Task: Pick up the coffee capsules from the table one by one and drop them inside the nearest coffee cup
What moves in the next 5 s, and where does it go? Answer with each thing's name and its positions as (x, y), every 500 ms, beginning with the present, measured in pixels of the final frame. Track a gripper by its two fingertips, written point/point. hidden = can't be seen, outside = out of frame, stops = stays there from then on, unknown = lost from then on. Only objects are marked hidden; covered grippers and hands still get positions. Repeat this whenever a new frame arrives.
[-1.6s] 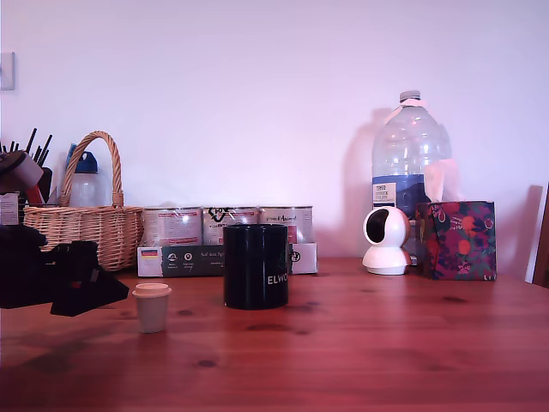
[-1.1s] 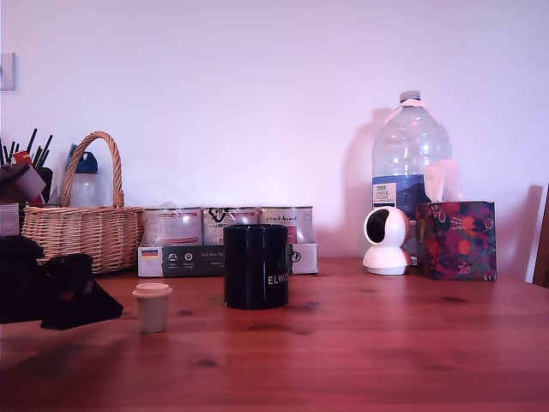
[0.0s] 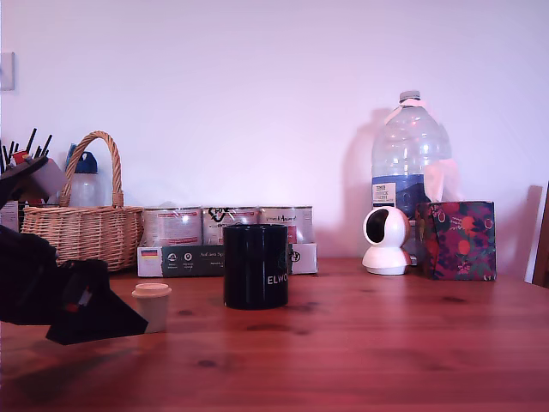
peach coffee capsule: (152, 307) (152, 307) (152, 307) (151, 309) (144, 267) (130, 211) (142, 165) (160, 133) (203, 125) (229, 152) (244, 202)
gripper: (111, 324)/(146, 331) (135, 324)/(169, 329) (148, 322)/(181, 327) (159, 327)/(173, 329) (149, 297)/(163, 297) (136, 236)/(149, 232) (144, 196)/(158, 190) (169, 154)/(183, 147) (213, 137)/(226, 131) (236, 179)/(249, 174) (243, 220)/(257, 218)

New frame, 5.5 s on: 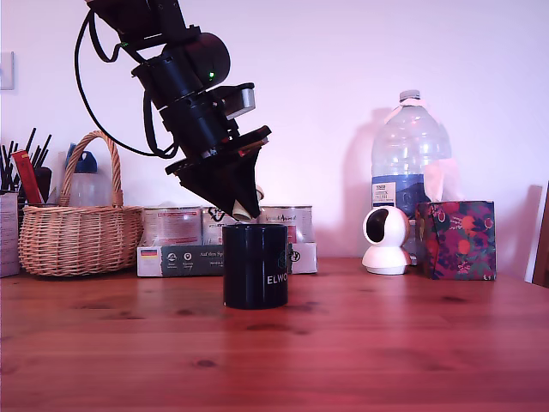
pale green coffee capsule: hidden hidden hidden hidden hidden (191, 311) (162, 302) stops
gripper: (244, 220)/(257, 217) (244, 218)/(262, 214) (240, 210)/(277, 200) (257, 157)/(269, 150) (225, 73)/(225, 73) (116, 69)/(116, 69) (82, 79)/(82, 79) (111, 66)/(111, 66) (126, 153)/(127, 153) (92, 217)/(92, 217) (79, 247)/(80, 247)

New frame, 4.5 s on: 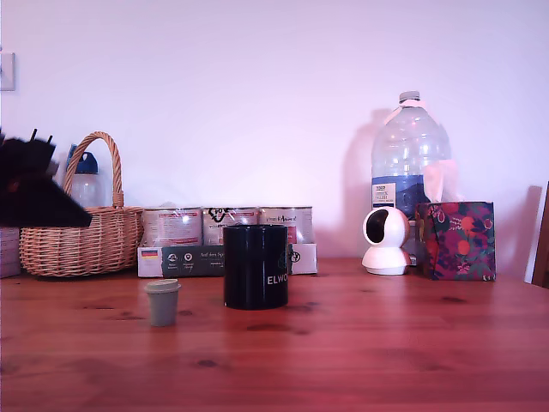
pale green coffee capsule: (162, 302) (162, 302) (162, 302) (162, 302) (162, 302) (162, 302) (162, 302) (163, 302) (166, 296) (170, 265) (164, 222)
gripper: (92, 217)/(92, 217) (79, 247)/(80, 247) (75, 274)/(103, 276) (91, 285)/(137, 292) (118, 302)/(162, 309) (138, 315)/(180, 321) (149, 306)/(191, 312) (159, 311)/(182, 315) (163, 311)/(178, 313) (171, 270)/(185, 271) (162, 196)/(176, 195)

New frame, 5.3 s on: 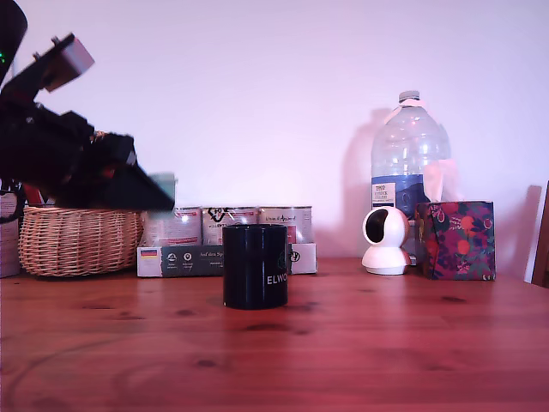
pale green coffee capsule: (160, 196) (182, 154) (211, 164) (241, 173) (252, 184) (251, 193) hidden hidden hidden hidden hidden
gripper: (159, 206)/(172, 205) (176, 169)/(190, 165) (214, 184)/(227, 181) (247, 174)/(259, 171) (247, 204)/(260, 202) (247, 204)/(260, 202) (243, 204)/(261, 202) (232, 208)/(271, 202) (237, 195)/(252, 191) (229, 155)/(229, 155) (125, 185)/(125, 185)

